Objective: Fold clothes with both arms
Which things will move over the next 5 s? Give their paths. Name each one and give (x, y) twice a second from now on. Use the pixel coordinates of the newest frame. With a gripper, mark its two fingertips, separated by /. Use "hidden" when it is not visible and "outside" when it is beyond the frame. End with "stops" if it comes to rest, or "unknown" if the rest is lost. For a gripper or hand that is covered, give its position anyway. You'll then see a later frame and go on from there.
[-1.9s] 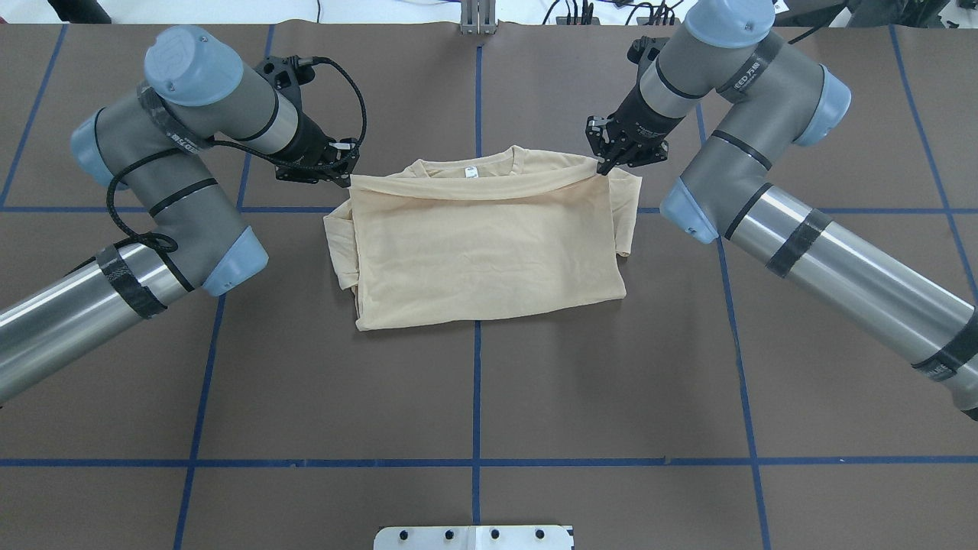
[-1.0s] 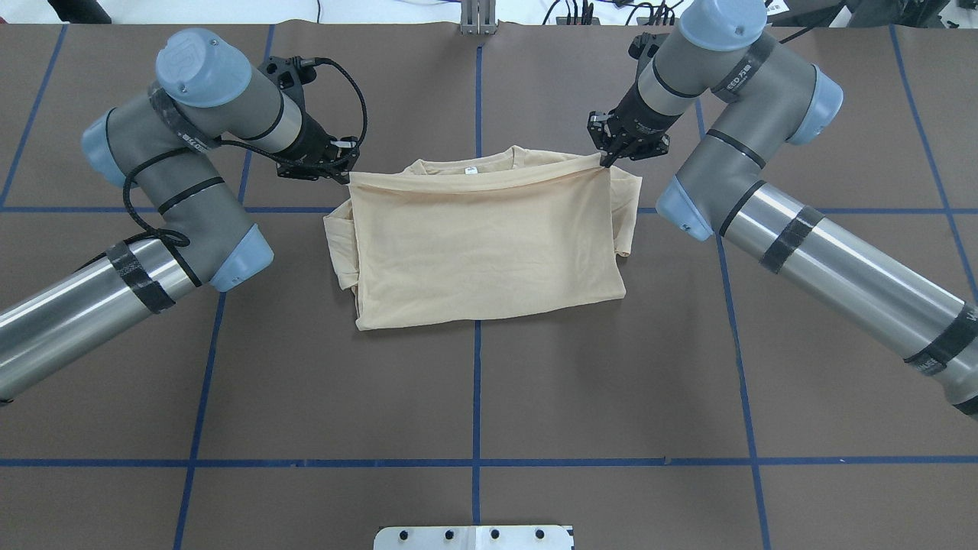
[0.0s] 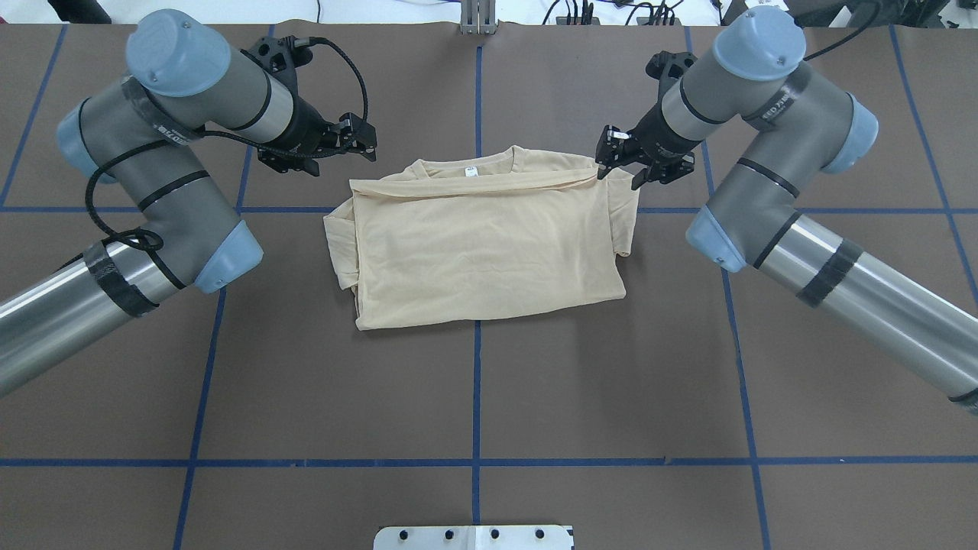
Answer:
beige T-shirt: (483, 241) (483, 241) (483, 241) (483, 241) (483, 242) (511, 264) (555, 313) (573, 372) (576, 380) stops
robot's left gripper: (322, 170)/(372, 157) (316, 170)/(368, 156) (316, 168)/(370, 154) (312, 173)/(366, 159) (310, 174)/(363, 161) (311, 172)/(363, 159) (311, 172)/(363, 158) (311, 172)/(363, 159) (332, 212)/(386, 199) (392, 335)/(446, 313) (404, 388)/(457, 364)
robot's right gripper: (600, 177)/(632, 186) (604, 228)/(654, 246) (586, 275)/(636, 290) (586, 288)/(624, 299) (597, 298)/(603, 300) (628, 317)/(631, 317) (662, 410)/(664, 411) (635, 507)/(637, 508) (615, 445)/(655, 459) (611, 326)/(666, 354) (595, 285)/(649, 314)

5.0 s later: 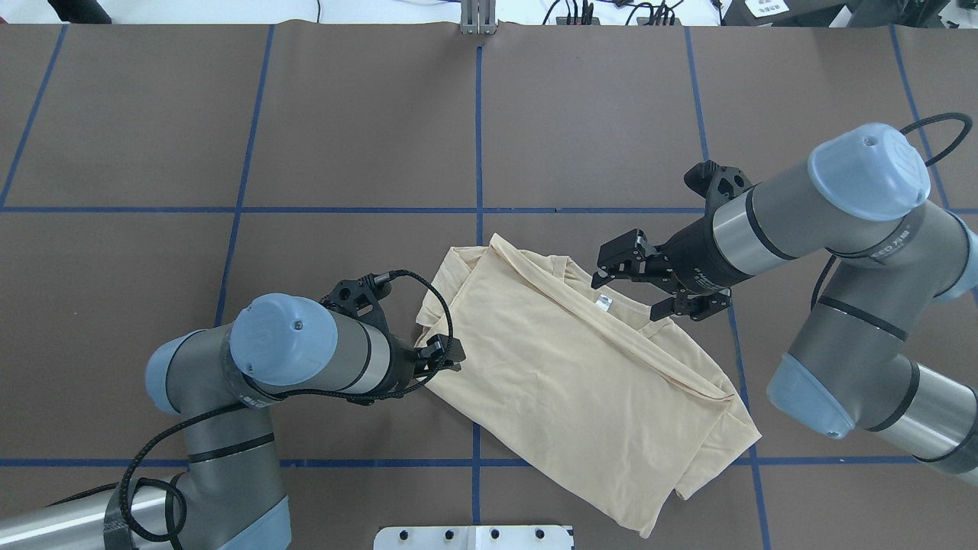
beige T-shirt: (576, 380) (576, 380) (576, 380) (576, 380) (573, 378) (561, 371) (549, 363) (519, 341) (491, 316) (479, 302) (479, 300)
robot's left gripper: (404, 388)/(457, 364) (397, 384)/(448, 361) (395, 382)/(445, 360) (399, 381)/(444, 361) (411, 376)/(436, 364) (420, 358)/(422, 357) (401, 317)/(401, 317) (381, 253)/(381, 253) (399, 192)/(400, 192) (405, 168)/(407, 167) (377, 166)/(412, 149)

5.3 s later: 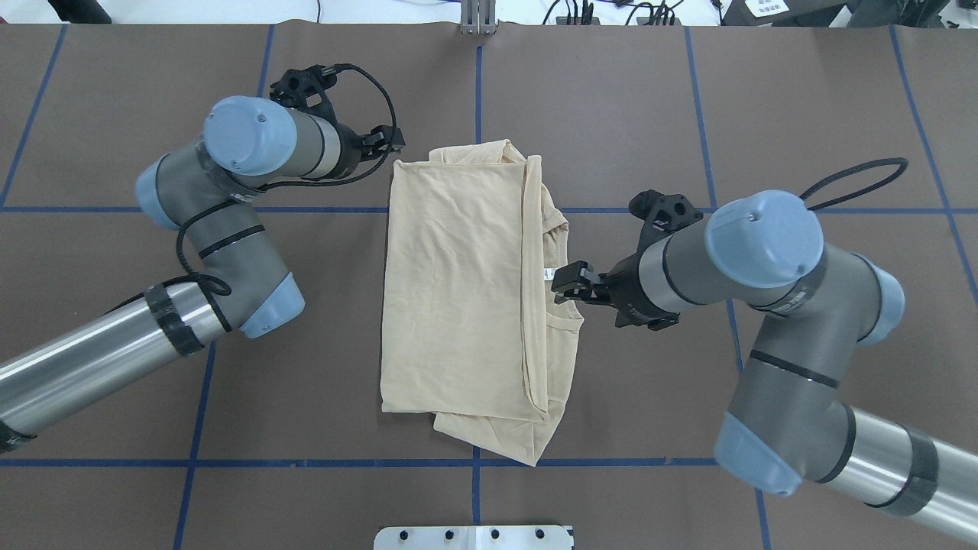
robot's left gripper: (347, 167)/(395, 150) (306, 185)/(357, 170) (298, 192)/(349, 177) stops
robot's right gripper: (559, 299)/(614, 320) (524, 351)/(584, 348) (520, 371)/(577, 358) (521, 377)/(576, 361) (535, 378)/(591, 362) (563, 380)/(619, 364) (564, 370)/(621, 353) (542, 329)/(599, 310) (529, 314)/(581, 294) (536, 316)/(588, 296) (552, 313)/(604, 295)

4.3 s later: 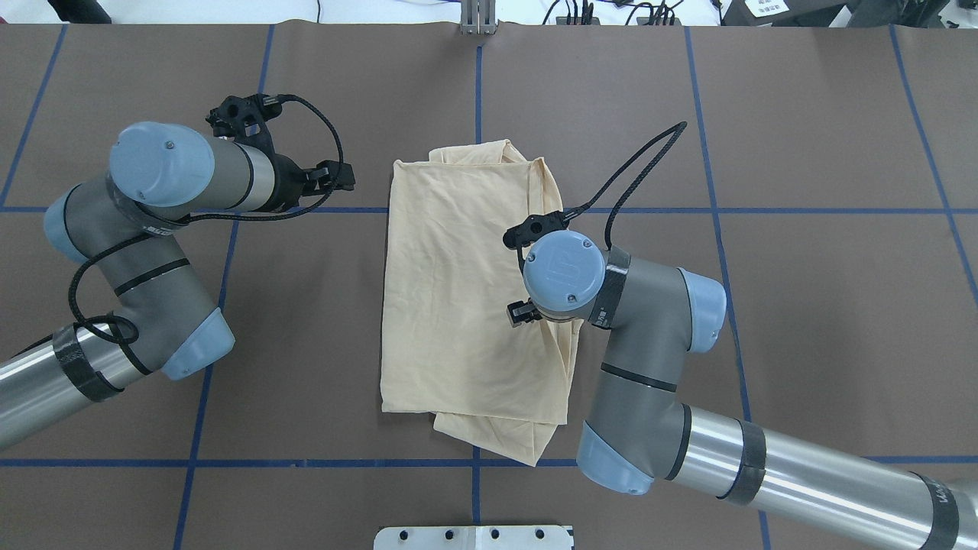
robot's left gripper: (299, 199)/(350, 184) (300, 199)/(350, 185) (302, 199)/(352, 184) (302, 199)/(352, 184) (301, 199)/(351, 185) (300, 200)/(351, 185) (301, 200)/(351, 185) (301, 200)/(351, 186) (310, 206)/(360, 189) (364, 283)/(411, 258) (382, 363)/(428, 335)
robot's right gripper: (532, 315)/(584, 296) (544, 313)/(596, 295) (563, 314)/(616, 296) (583, 312)/(637, 294) (552, 271)/(606, 252) (537, 249)/(587, 230) (549, 247)/(598, 228) (577, 234)/(626, 215) (583, 228)/(634, 210) (598, 244)/(656, 234) (596, 280)/(658, 277)

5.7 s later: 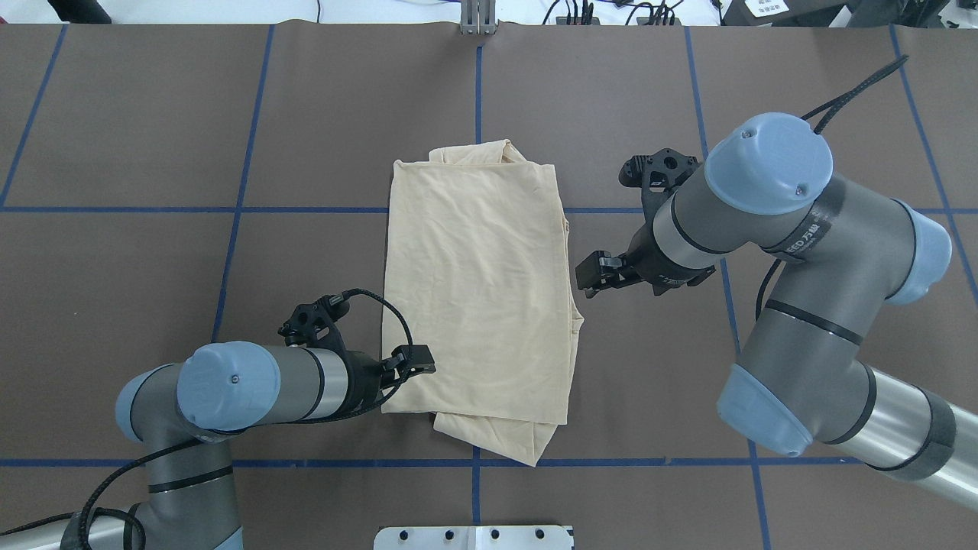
robot's left gripper: (385, 393)/(431, 365) (382, 397)/(429, 370) (378, 398)/(424, 372) (379, 400)/(423, 375) (397, 395)/(415, 385) (407, 390)/(408, 390) stops
robot's right gripper: (589, 292)/(651, 289) (589, 293)/(651, 290) (589, 293)/(651, 290) (589, 293)/(651, 291) (590, 294)/(652, 291) (586, 300)/(648, 297) (549, 349)/(613, 360) (521, 397)/(580, 425) (510, 402)/(565, 431) (512, 406)/(566, 435) (510, 416)/(563, 443)

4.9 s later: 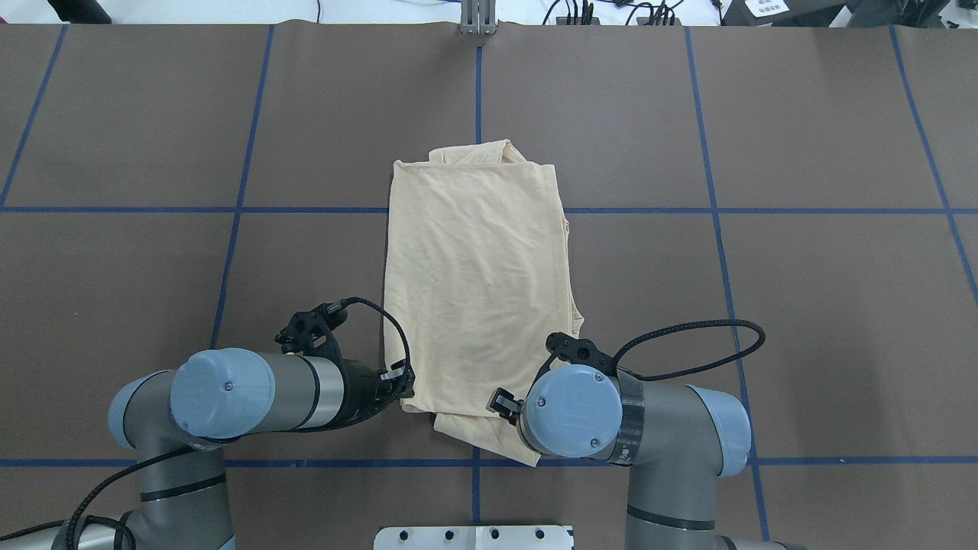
beige T-shirt: (478, 299) (478, 299) (478, 299) (479, 299) (481, 296) (481, 295) (475, 321) (469, 336) (467, 309) (469, 279) (460, 264)
robot's left gripper: (410, 390)/(410, 389) (410, 390)/(410, 389) (410, 390)/(410, 390) (410, 390)/(411, 390) (410, 390)/(410, 390) (411, 390)/(411, 390) (417, 425)/(418, 425) (415, 461)/(415, 460) (399, 386)/(400, 385) (388, 282)/(388, 281) (371, 227)/(372, 227)
robot's right gripper: (510, 414)/(563, 442) (505, 416)/(558, 443) (506, 416)/(557, 442) (510, 416)/(552, 437) (529, 415)/(532, 417) (526, 412)/(529, 414) (527, 433)/(531, 434) (528, 440)/(532, 442) (531, 359)/(535, 360) (507, 267)/(510, 268) (494, 212)/(497, 213)

